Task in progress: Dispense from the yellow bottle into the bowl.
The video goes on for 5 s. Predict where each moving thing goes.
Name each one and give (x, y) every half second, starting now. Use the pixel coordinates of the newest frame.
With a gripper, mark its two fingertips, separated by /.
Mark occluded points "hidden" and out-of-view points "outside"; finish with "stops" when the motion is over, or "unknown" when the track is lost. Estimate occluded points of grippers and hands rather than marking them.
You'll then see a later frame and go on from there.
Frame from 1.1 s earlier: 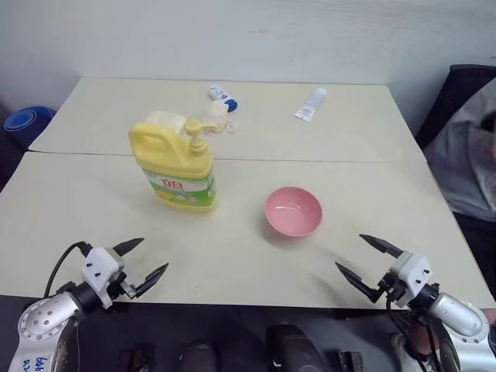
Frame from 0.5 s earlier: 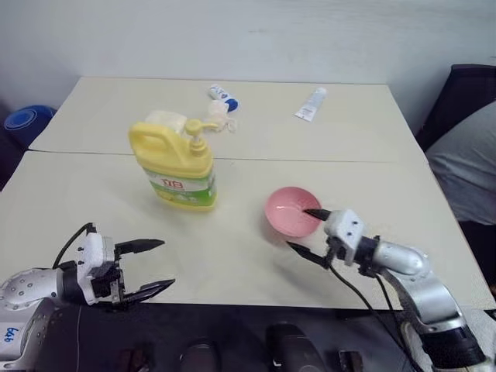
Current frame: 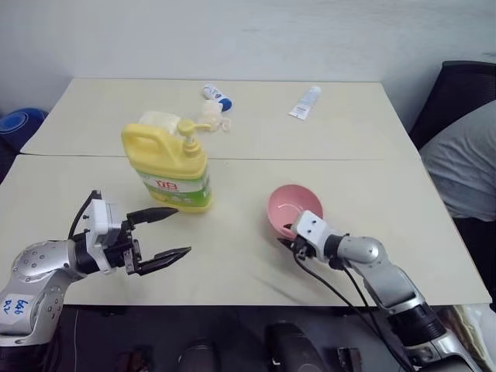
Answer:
pink bowl: (295, 211) (286, 178) (253, 141) (228, 136) (210, 131) (205, 133) (201, 130) (203, 134) (208, 135) (223, 139) (277, 156)
left gripper: (178, 210)/(191, 248) (159, 143)/(174, 181) (168, 101)/(170, 105) (181, 108)/(183, 111) (167, 106)/(170, 109) (164, 114)/(165, 117) (161, 118)/(162, 121) (161, 124)/(163, 127) (168, 128)/(169, 131) (165, 124)/(167, 128) (148, 118)/(150, 122)
right gripper: (284, 226)/(277, 239) (277, 197)/(269, 205) (252, 163)/(245, 175) (230, 157)/(225, 171) (214, 152)/(210, 166) (208, 153)/(204, 166) (204, 150)/(201, 164) (205, 152)/(201, 166) (209, 152)/(205, 165) (222, 155)/(218, 168) (271, 170)/(265, 182)

